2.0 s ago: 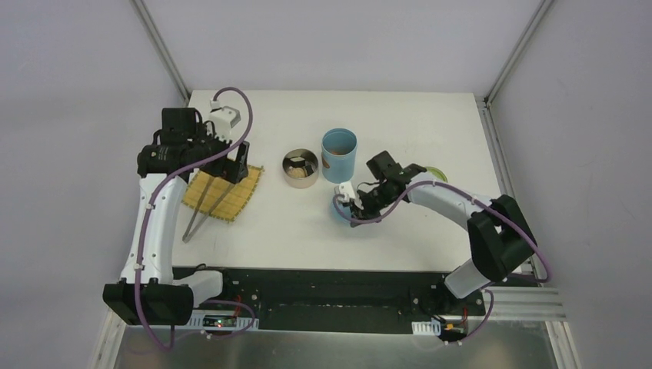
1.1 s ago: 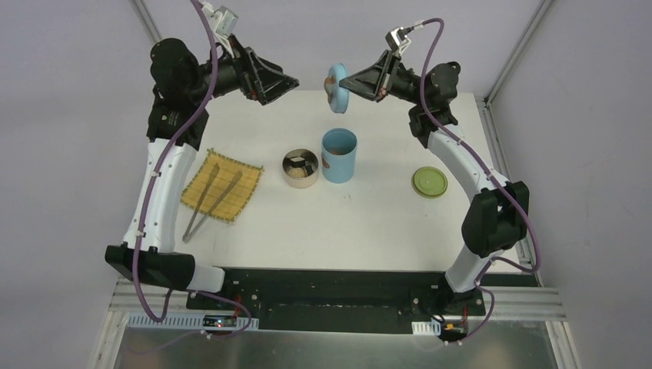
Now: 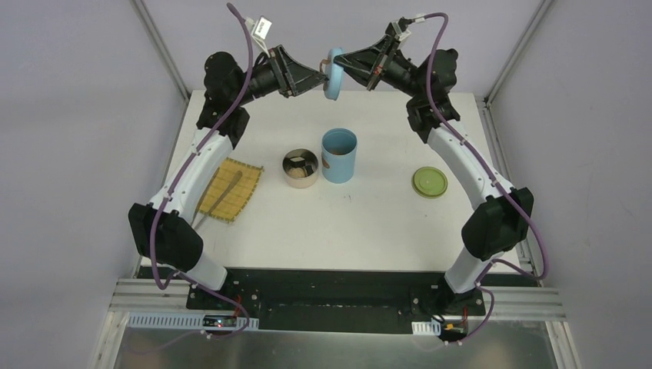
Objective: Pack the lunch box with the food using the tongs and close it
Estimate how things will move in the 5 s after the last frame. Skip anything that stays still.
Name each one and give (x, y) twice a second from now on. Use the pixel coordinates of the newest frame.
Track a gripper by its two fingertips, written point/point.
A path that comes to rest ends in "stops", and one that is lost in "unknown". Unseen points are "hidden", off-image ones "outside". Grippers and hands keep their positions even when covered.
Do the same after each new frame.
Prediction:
blue lid with brown strap: (333, 74) (332, 74) (332, 90) (320, 126) (326, 131) (337, 132) (341, 135) (339, 140) stops
robot's left gripper: (323, 74)/(327, 74) (325, 68)/(327, 68) (326, 81)/(327, 82) (314, 116)/(315, 118) (327, 124)/(328, 125) (342, 123)/(342, 125) (344, 129)/(344, 130) (341, 133)/(341, 134) (339, 135)/(340, 137) (336, 133)/(341, 142) (333, 136)/(339, 145)
robot's right gripper: (334, 59)/(334, 59) (335, 60)/(335, 60) (359, 67)/(357, 84) (395, 90)/(405, 103) (408, 98)/(419, 111) (408, 102)/(420, 114) (409, 102)/(421, 114) (410, 101)/(422, 114) (411, 101)/(422, 114) (413, 101)/(424, 114) (418, 104)/(430, 117)

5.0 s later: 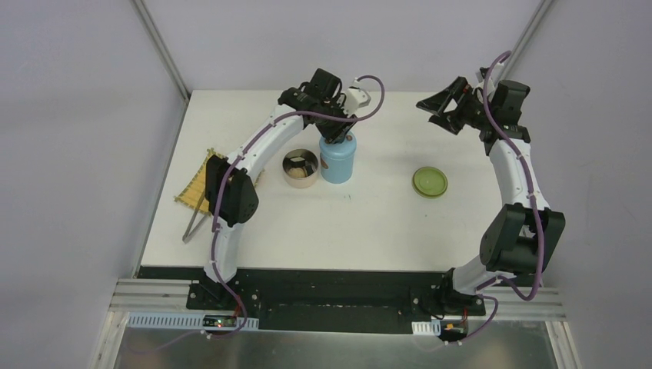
round green lid: (429, 181) (429, 181) (429, 181) (429, 181) (429, 181) (415, 156) (395, 104) (378, 101) (370, 105) (368, 108) (313, 119)
robot's left gripper: (333, 136)/(339, 145) (332, 134)/(341, 146) (329, 114)/(345, 133) (324, 95)/(343, 119) (306, 106)/(326, 131) (308, 110)/(327, 131) (350, 104)/(361, 110) (361, 97)/(369, 98) (363, 96)/(368, 95) (364, 100)/(364, 99) (311, 114)/(312, 115)
robot's right gripper: (418, 104)/(430, 117) (418, 107)/(430, 120) (418, 126)/(435, 137) (430, 160)/(444, 163) (438, 175)/(445, 175) (432, 159)/(432, 159) (404, 101)/(404, 101) (388, 101)/(388, 101) (379, 104)/(379, 104) (377, 105)/(381, 105) (391, 101)/(407, 104)

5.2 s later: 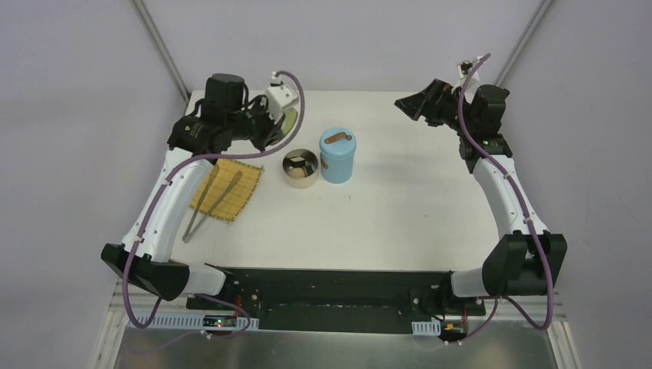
round green lid: (283, 124) hidden (302, 159) (302, 160) (303, 161) (301, 182) hidden hidden (298, 193) (298, 193) hidden
beige metal food bowl: (301, 168) (301, 168) (301, 168) hidden hidden hidden (300, 196) (300, 197) (300, 198) (300, 198) hidden
robot's left gripper: (283, 133)/(283, 134) (285, 162)/(285, 163) (297, 167)/(297, 168) (298, 169)/(298, 170) (300, 175)/(300, 176) (298, 201)/(297, 202) (295, 199)/(294, 210) (295, 178)/(296, 189) (296, 187)/(297, 198) (294, 182)/(297, 199) (292, 194)/(295, 212)
robot's right gripper: (397, 101)/(413, 105) (397, 104)/(414, 108) (403, 103)/(421, 107) (404, 104)/(421, 108) (404, 104)/(421, 108) (404, 104)/(421, 108) (403, 105)/(421, 109) (402, 110)/(420, 115) stops

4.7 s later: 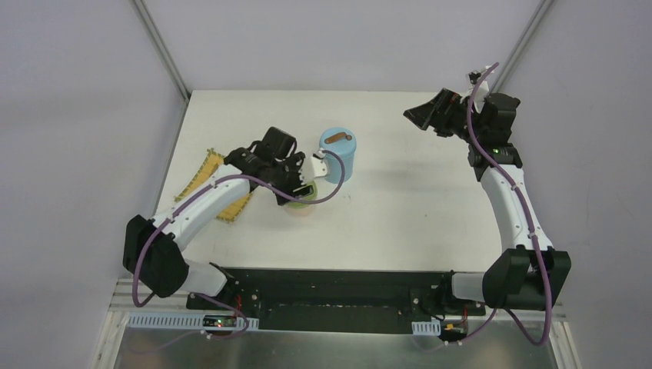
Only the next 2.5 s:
round green lid: (298, 193) hidden hidden (302, 165) stops
beige metal food bowl: (300, 198) hidden hidden (301, 170) stops
robot's left gripper: (293, 180)/(297, 199) (295, 189)/(298, 204) (298, 169)/(302, 181) (279, 143)/(298, 166) (216, 126)/(246, 132) (196, 166)/(228, 165)
robot's right gripper: (406, 112)/(423, 117) (406, 113)/(424, 118) (407, 115)/(426, 120) (408, 121)/(426, 125) (412, 127)/(431, 132) (426, 151)/(448, 159)

